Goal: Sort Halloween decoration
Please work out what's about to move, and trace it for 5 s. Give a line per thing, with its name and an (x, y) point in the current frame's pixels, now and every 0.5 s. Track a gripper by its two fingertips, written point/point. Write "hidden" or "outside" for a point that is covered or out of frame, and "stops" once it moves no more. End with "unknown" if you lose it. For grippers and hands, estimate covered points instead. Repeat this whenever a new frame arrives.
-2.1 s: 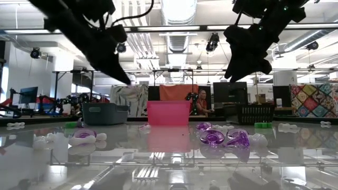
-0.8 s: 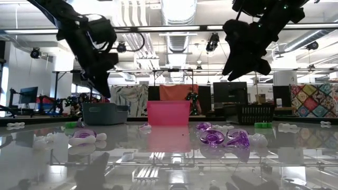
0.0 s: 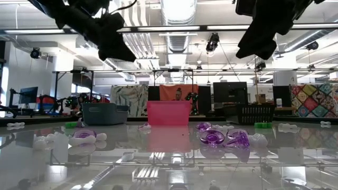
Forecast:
purple plastic ring: (237, 135) (237, 135) (237, 135) (237, 135) (237, 135) (237, 135) (203, 109) (169, 83) (135, 68) (108, 82) hidden
robot's left gripper: (134, 60)/(135, 58) (137, 56)/(137, 55) (137, 55)/(138, 54) (137, 56)/(138, 54) (137, 56)/(138, 54) (137, 56)/(138, 54) (137, 56)/(138, 54) (140, 50)/(141, 49) (131, 20)/(132, 18) (113, 12)/(113, 9) (112, 14)/(112, 11)
robot's right gripper: (241, 49)/(238, 57) (230, 75)/(229, 81) (229, 98)/(226, 102) (242, 122)/(236, 125) (235, 132)/(231, 134) (229, 135)/(229, 136) (218, 121)/(218, 121) (158, 78)/(158, 78) (128, 65)/(128, 65) (107, 77)/(107, 77) (106, 80)/(110, 81)

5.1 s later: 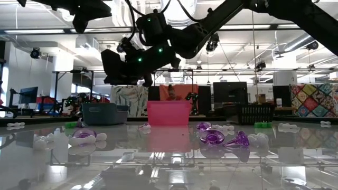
green plastic toy: hidden hidden hidden hidden hidden hidden hidden hidden hidden (9, 107) (69, 89)
robot's left gripper: (111, 14)/(111, 11) (97, 51)/(97, 48) (63, 69)/(65, 66) outside outside outside outside outside outside outside (73, 94)/(73, 94)
robot's right gripper: (107, 80)/(111, 81) (140, 70)/(143, 70) (167, 53)/(168, 55) (170, 48)/(171, 50) (170, 48)/(171, 49) (170, 47)/(171, 49) (170, 47)/(171, 49) (171, 49)/(172, 51) (171, 50)/(172, 51) (175, 49)/(176, 50) (204, 29)/(204, 31)

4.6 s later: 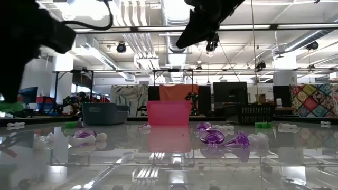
green plastic toy: (9, 107) (84, 85) (159, 63) (180, 67) (166, 89) hidden hidden hidden hidden hidden hidden
robot's left gripper: (15, 101)/(15, 101) (96, 91)/(96, 91) (179, 51)/(179, 51) (175, 74)/(175, 74) (162, 91)/(162, 91) (162, 89)/(165, 88) (168, 54)/(169, 52) (157, 31)/(158, 28) (152, 30)/(152, 27) (155, 38)/(155, 35) (155, 37)/(156, 34)
robot's right gripper: (179, 45)/(180, 47) (211, 27)/(211, 30) (225, 20)/(224, 23) (221, 18)/(220, 21) (219, 24)/(219, 26) (217, 29)/(218, 32) (223, 43)/(225, 47) (251, 84)/(254, 86) (288, 100)/(291, 101) (299, 127)/(301, 126) (294, 124)/(296, 123)

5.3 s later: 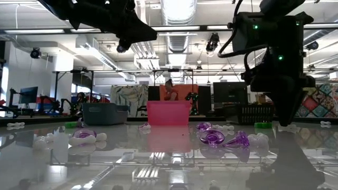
white toy bone: (289, 127) (289, 125) (282, 110) (253, 89) hidden hidden hidden hidden hidden hidden hidden
robot's left gripper: (155, 37)/(156, 34) (156, 36)/(156, 33) (156, 34)/(156, 30) (156, 26)/(156, 21) (147, 41)/(147, 36) (97, 79)/(97, 73) outside outside outside outside outside
robot's right gripper: (286, 127)/(288, 126) (286, 131)/(287, 131) (287, 112)/(287, 112) (244, 84)/(244, 84) (246, 97)/(250, 96) (232, 88)/(236, 88) (224, 83)/(228, 83) (221, 80)/(225, 81) stops

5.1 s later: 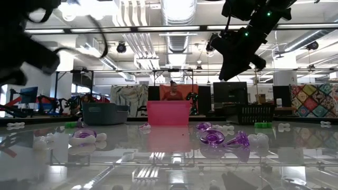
white toy bone: (284, 126) (284, 126) (284, 126) (284, 126) (284, 126) (284, 126) (284, 126) (284, 126) (282, 123) (278, 117) (275, 112)
robot's left gripper: outside (90, 71)/(90, 71) (107, 97)/(107, 97) (106, 104)/(108, 105) (121, 76)/(123, 76) (140, 46)/(141, 44) (146, 42)/(147, 41) stops
robot's right gripper: (221, 80)/(224, 81) (221, 80)/(224, 81) (221, 80)/(224, 81) (218, 79)/(221, 80) (208, 67)/(210, 70) (223, 66)/(225, 70) (274, 90)/(277, 91) (283, 105)/(287, 105) (283, 125)/(287, 124) (281, 130)/(283, 129) (279, 119)/(279, 119)

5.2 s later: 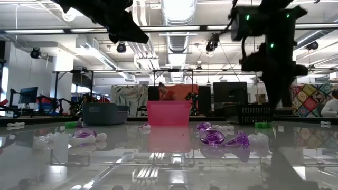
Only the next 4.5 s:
white toy bone: (273, 110) (260, 106) (248, 102) hidden hidden hidden hidden hidden hidden hidden
purple plastic ring: (144, 127) (144, 127) (144, 127) (144, 127) (144, 127) (144, 127) (144, 127) (144, 127) (144, 126) (146, 113)
robot's left gripper: (146, 41)/(147, 39) (147, 37)/(148, 34) (141, 37)/(141, 33) (138, 32)/(137, 28) (135, 40)/(134, 37) (132, 80)/(129, 80) (141, 113)/(139, 116) (144, 124)/(142, 127) (143, 126)/(143, 126) (145, 116)/(145, 116)
robot's right gripper: (274, 105)/(274, 105) (235, 76)/(235, 76) (240, 96)/(241, 95) (238, 97)/(243, 96) (230, 81)/(234, 83) (219, 68)/(223, 71) (219, 67)/(223, 71) (218, 71)/(223, 74) stops

